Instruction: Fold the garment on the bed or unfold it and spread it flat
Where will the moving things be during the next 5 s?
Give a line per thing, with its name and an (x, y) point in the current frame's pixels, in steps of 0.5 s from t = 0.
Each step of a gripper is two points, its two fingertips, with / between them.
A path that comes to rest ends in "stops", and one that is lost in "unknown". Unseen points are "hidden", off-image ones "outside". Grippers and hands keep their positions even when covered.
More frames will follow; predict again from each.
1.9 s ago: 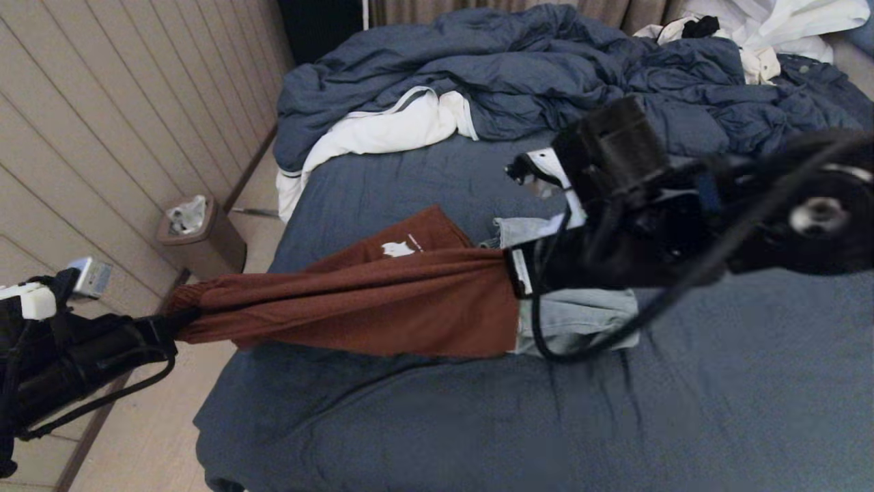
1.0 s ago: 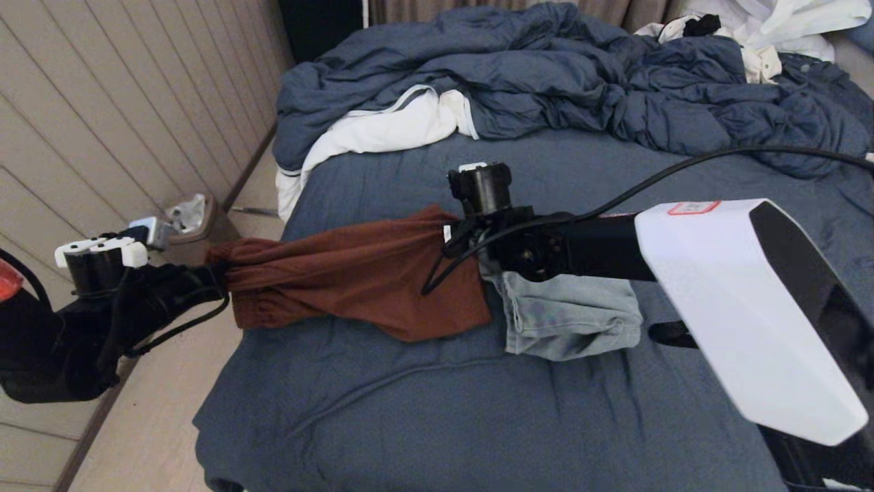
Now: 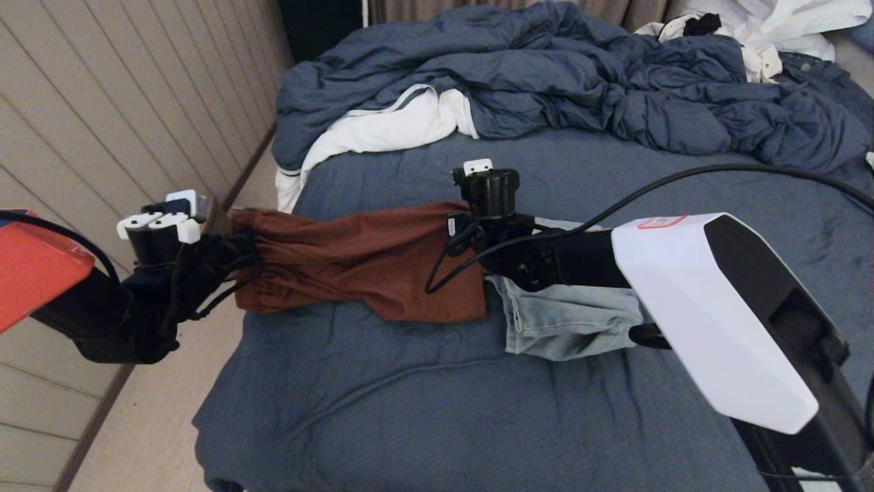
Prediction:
robot's left gripper: (241, 233)/(247, 232) (217, 221)/(254, 211) (201, 227)/(249, 212) (187, 264)/(225, 248) (189, 287)/(190, 286) (213, 295)/(214, 294) (234, 275)/(242, 267) (237, 271)/(260, 249) (242, 285)/(269, 259) (263, 289)/(284, 268) (270, 276)/(272, 273)
robot's right gripper: (478, 209)/(486, 208) (472, 207)/(508, 201) (469, 199)/(518, 193) (512, 213)/(521, 212) (583, 267)/(585, 267) (623, 271)/(626, 271) (620, 276)/(623, 276) (618, 277)/(621, 277) (609, 285)/(611, 285) stops

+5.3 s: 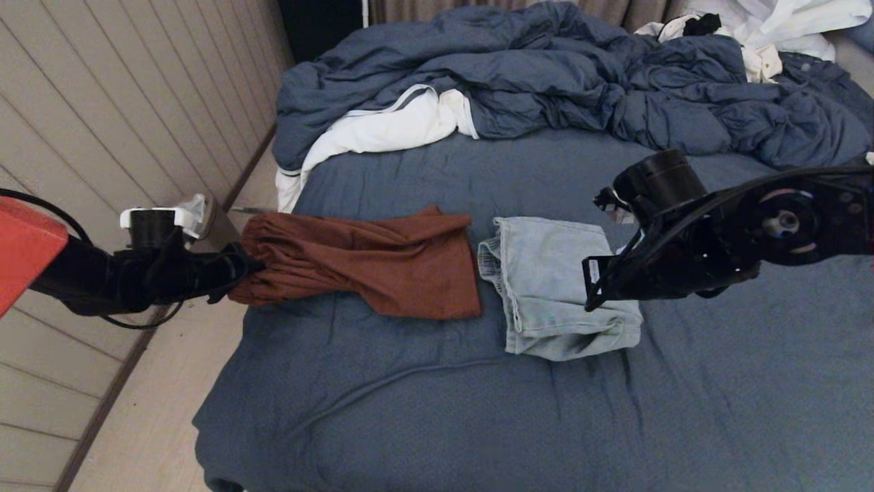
rust-brown shorts: (363, 262) (358, 270) (352, 277) (348, 284) (369, 284) (386, 285) stops
robot's left gripper: (263, 268)/(265, 266) (234, 279)/(237, 277) (208, 283)/(212, 281) (284, 259)/(288, 258) (376, 263)/(380, 263) (428, 277)/(432, 277) (427, 286)/(447, 288) (426, 241)/(473, 241) (366, 252)/(420, 250) (346, 239)/(368, 236) (371, 252)/(372, 252)

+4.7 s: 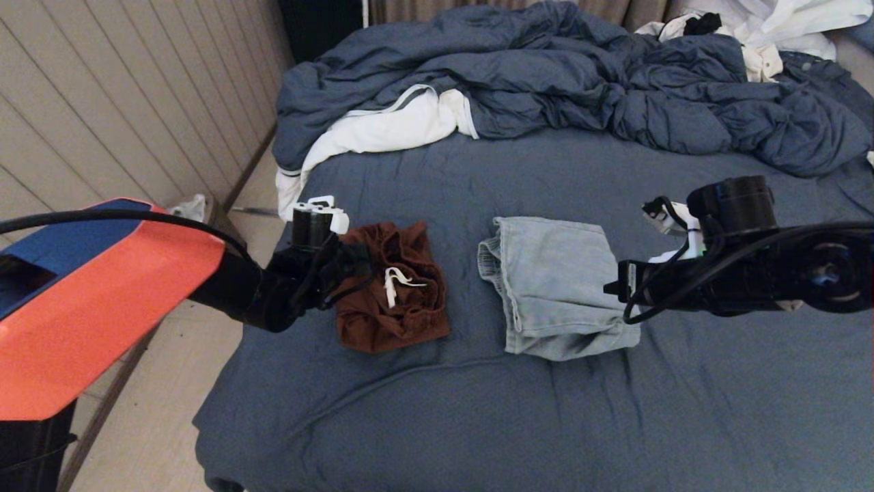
robot's left gripper: (356, 247)/(357, 247) (385, 244)/(386, 244) (423, 241)/(424, 241) (403, 214)/(405, 213) (224, 249)/(226, 249) (11, 375)/(14, 374) outside outside outside outside outside
robot's right gripper: (615, 288)/(616, 288) (617, 293)/(619, 294) (623, 297)/(625, 297) (659, 279)/(661, 279) (773, 324)/(776, 324) (862, 469)/(865, 469) outside (838, 491)/(840, 490) outside outside outside

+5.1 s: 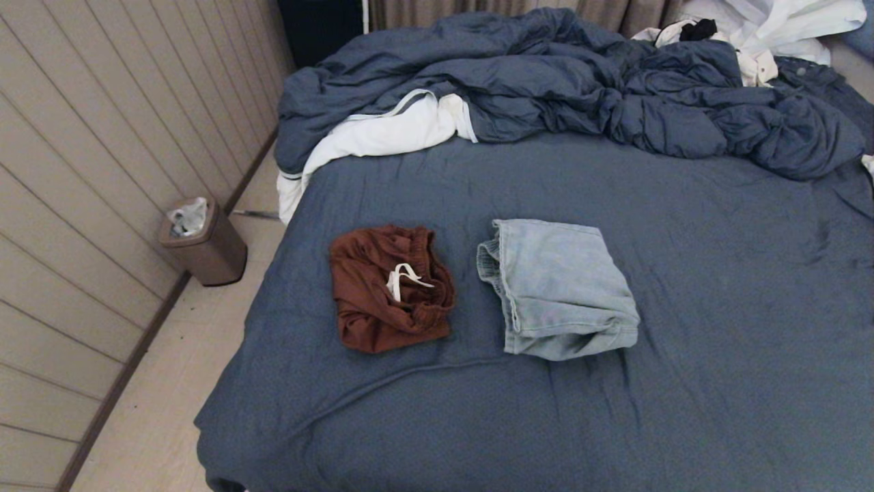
robot's right gripper: outside outside outside outside outside outside outside (873, 293)/outside (637, 263)/(639, 263) (540, 289)/(548, 286) (501, 295)/(538, 280)

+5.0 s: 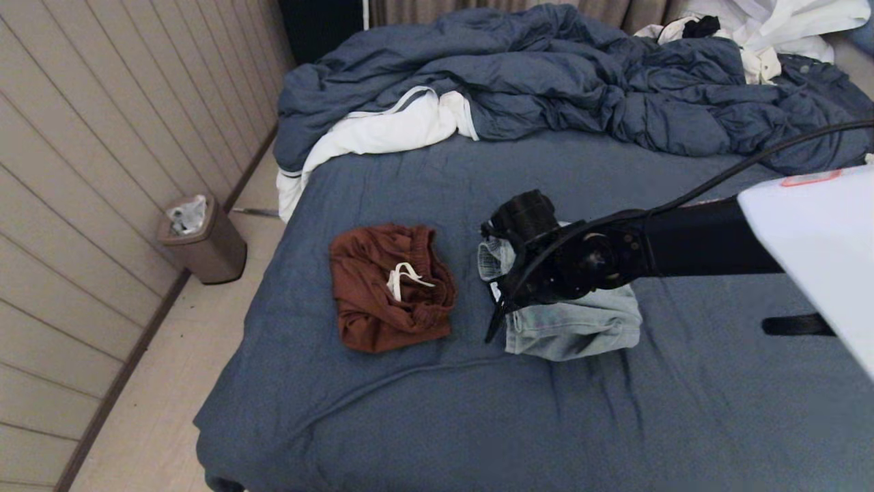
light blue denim shorts: (560, 288) (560, 288) (560, 288) (560, 287) (566, 281) (584, 269) (602, 279) (607, 282) (611, 285) (614, 288) (616, 291)
robot's right gripper: (501, 295)/(538, 280) (490, 294)/(535, 276) (510, 290)/(519, 286) (521, 283)/(524, 282) (589, 226)/(592, 225) (688, 236)/(691, 235) (740, 250)/(744, 249) (757, 254)/(761, 254) (766, 272)/(770, 272) (757, 281)/(800, 278) (709, 234)/(770, 224)

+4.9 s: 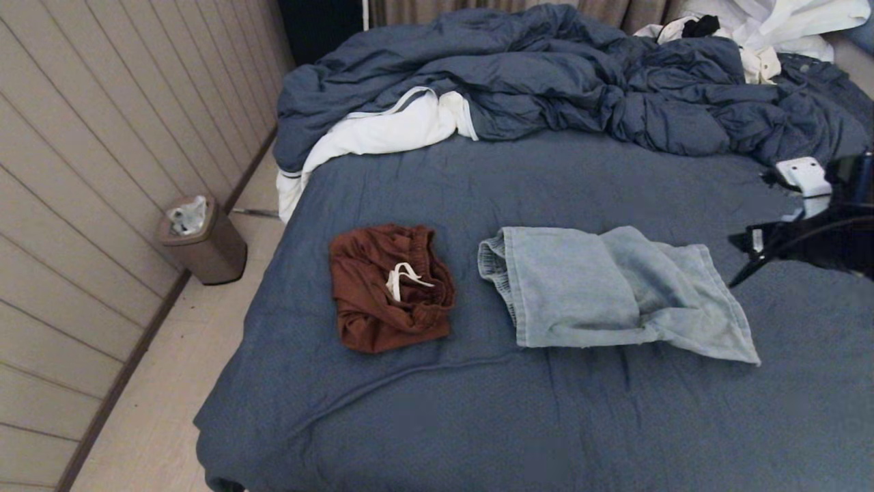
robot's right gripper: (732, 237)/(793, 228) (587, 240)/(618, 231) (535, 247)/(537, 246) (503, 258)/(524, 248) (499, 269)/(528, 254) (523, 265)/(525, 263) (558, 236)/(561, 235) (635, 233)/(638, 232) (703, 247)/(706, 247) (748, 271)/(751, 270) (756, 297)/(761, 297)

